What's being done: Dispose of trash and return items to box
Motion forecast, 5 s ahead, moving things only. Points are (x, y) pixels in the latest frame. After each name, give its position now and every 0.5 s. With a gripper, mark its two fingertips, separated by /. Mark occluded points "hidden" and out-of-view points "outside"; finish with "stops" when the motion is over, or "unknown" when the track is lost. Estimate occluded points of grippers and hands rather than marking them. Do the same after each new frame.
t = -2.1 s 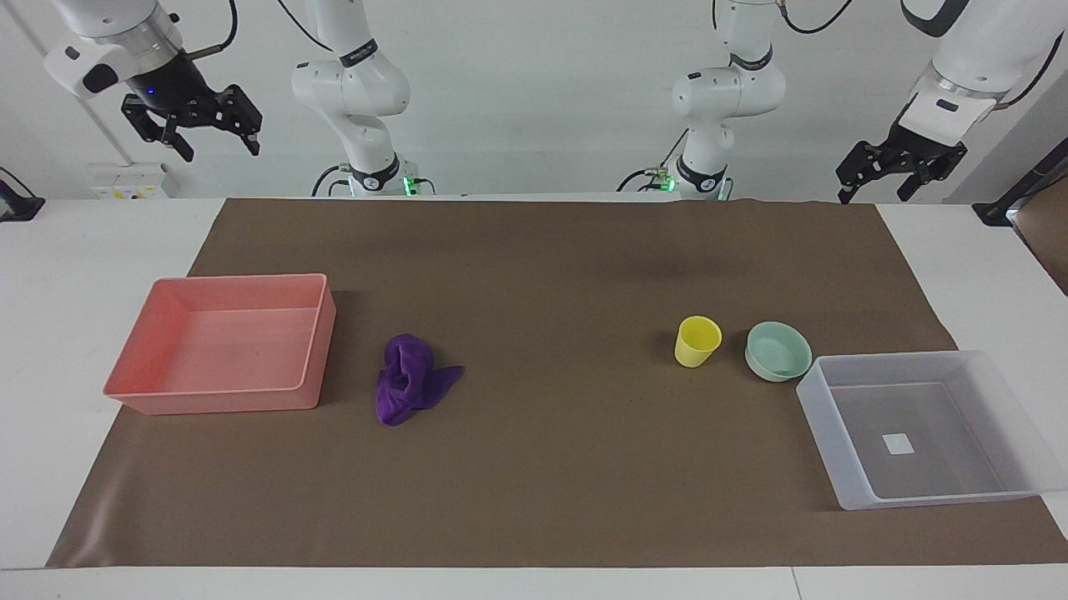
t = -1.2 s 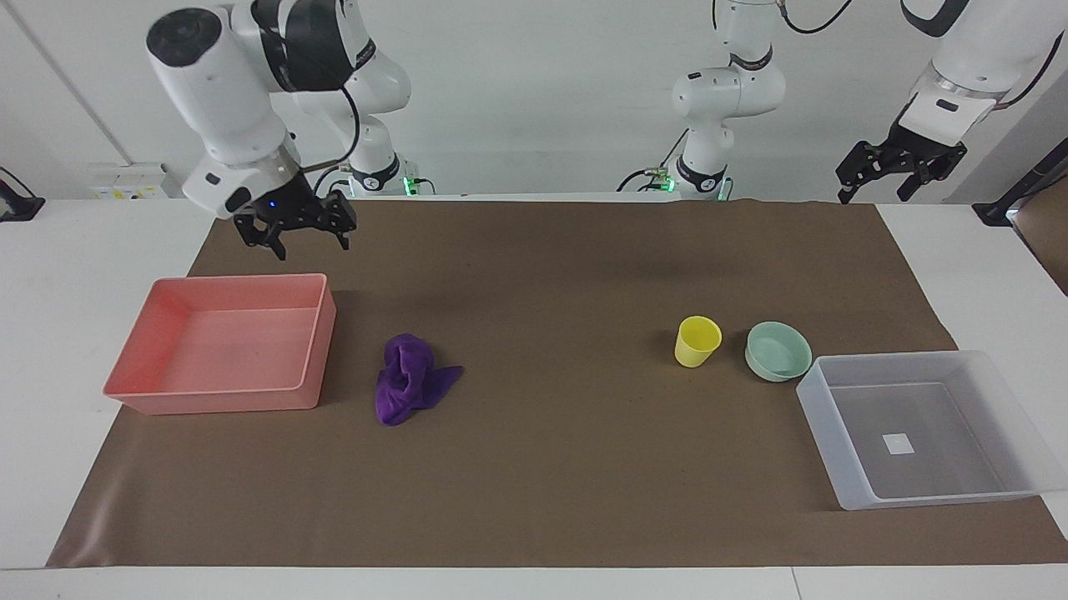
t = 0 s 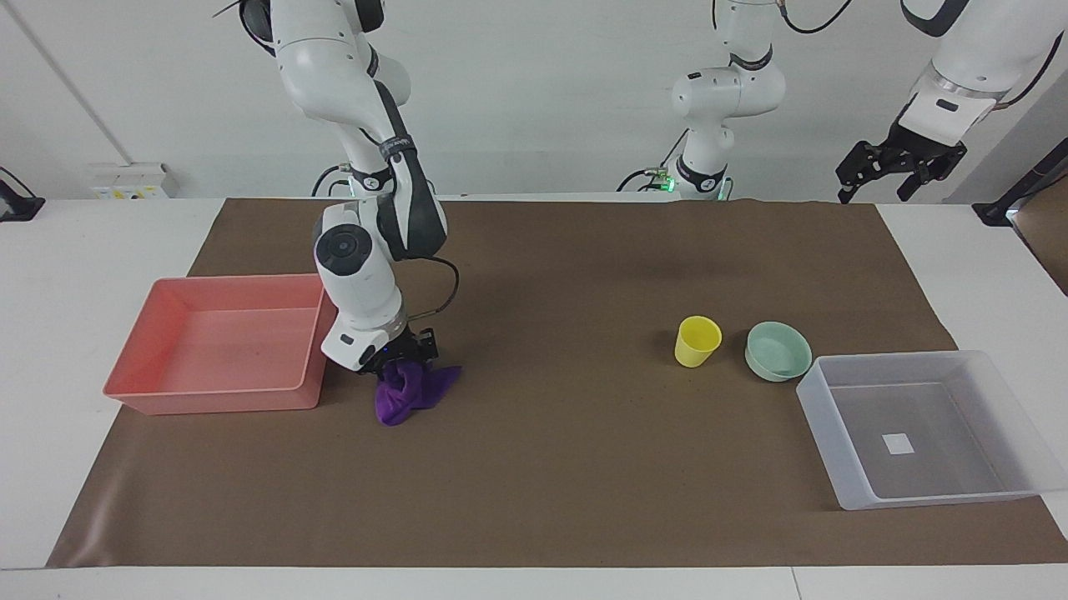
purple cloth: (411, 383) (407, 387) (348, 331) (267, 288) (210, 279) (219, 287) (222, 288) (223, 297) (252, 342) stops
robot's right gripper: (382, 377)/(423, 368) (400, 372)/(404, 371) (347, 311)/(351, 311) (237, 224)/(241, 224) (193, 253)/(197, 253) (203, 264)/(206, 263) (201, 262)/(205, 262) (195, 269)/(211, 268) (170, 264)/(227, 259) (186, 225)/(249, 219) (190, 200)/(255, 192)

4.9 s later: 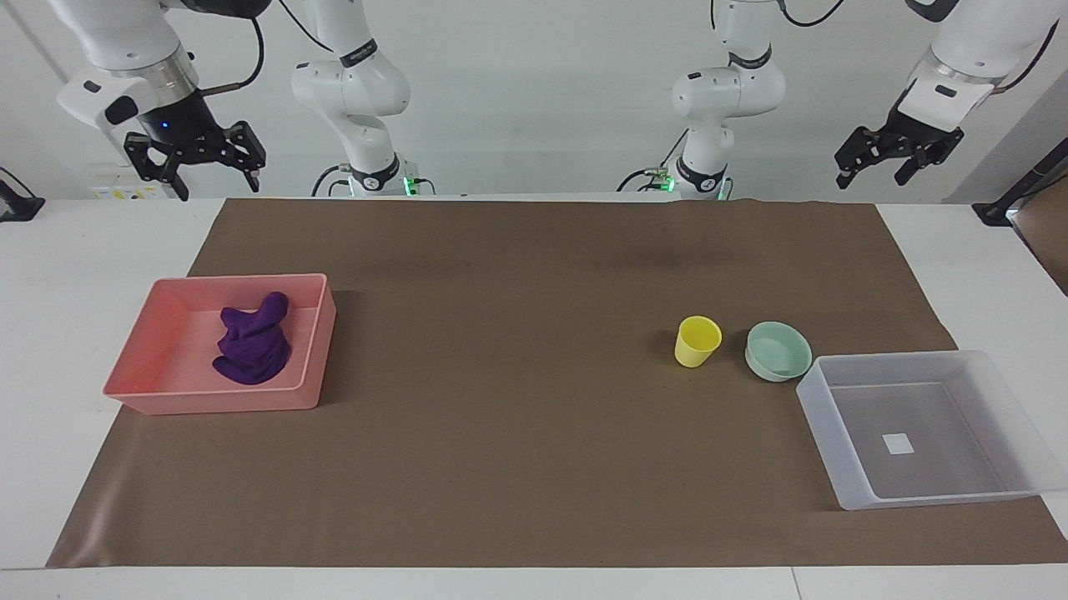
mint green bowl: (778, 352) (778, 352) (778, 352) (779, 346) (799, 322) (862, 354) (884, 426) (881, 441) stops
robot's left gripper: (845, 183)/(898, 179) (820, 304)/(862, 292) (787, 338)/(824, 324) (778, 352)/(796, 346) (811, 309)/(812, 309) (887, 343)/(888, 342) (901, 421)/(902, 420) (901, 434)/(917, 419) (844, 353)/(880, 335) (702, 332)/(738, 320) (708, 337)/(720, 333)
robot's right gripper: (188, 197)/(253, 189) (198, 200)/(263, 192) (206, 209)/(271, 201) (197, 220)/(262, 212) (217, 221)/(278, 215) (225, 221)/(286, 214) stops

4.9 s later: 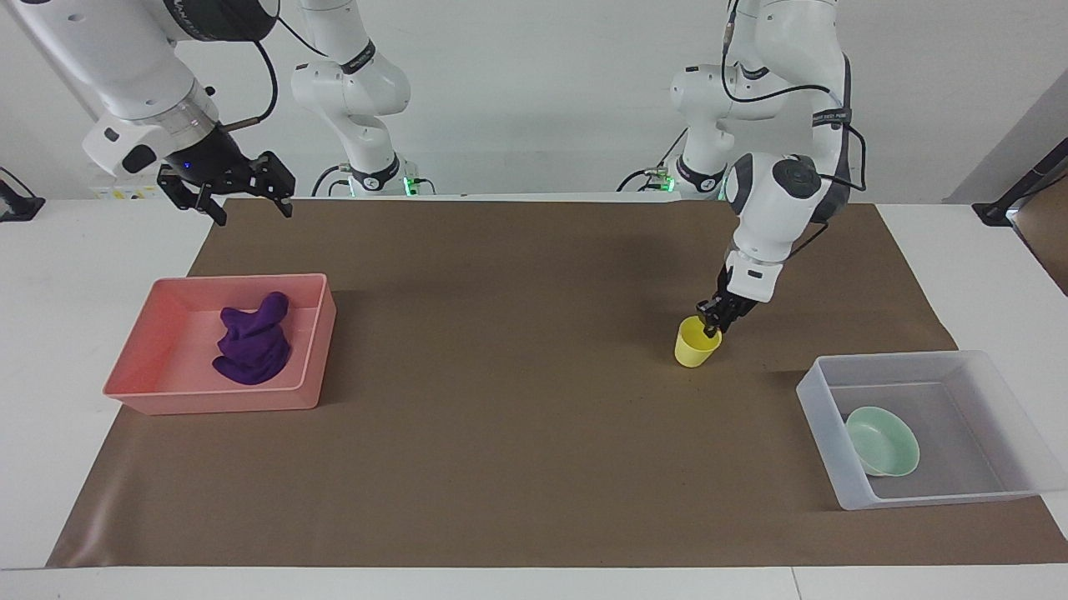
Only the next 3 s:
yellow cup: (698, 342) (721, 335) (870, 340) (905, 395) (892, 420) stops
robot's left gripper: (707, 336)/(721, 331) (734, 332)/(735, 331) (908, 331)/(910, 330) (939, 393)/(940, 393) (896, 417)/(897, 416) (911, 372)/(930, 364) (864, 285)/(914, 276)

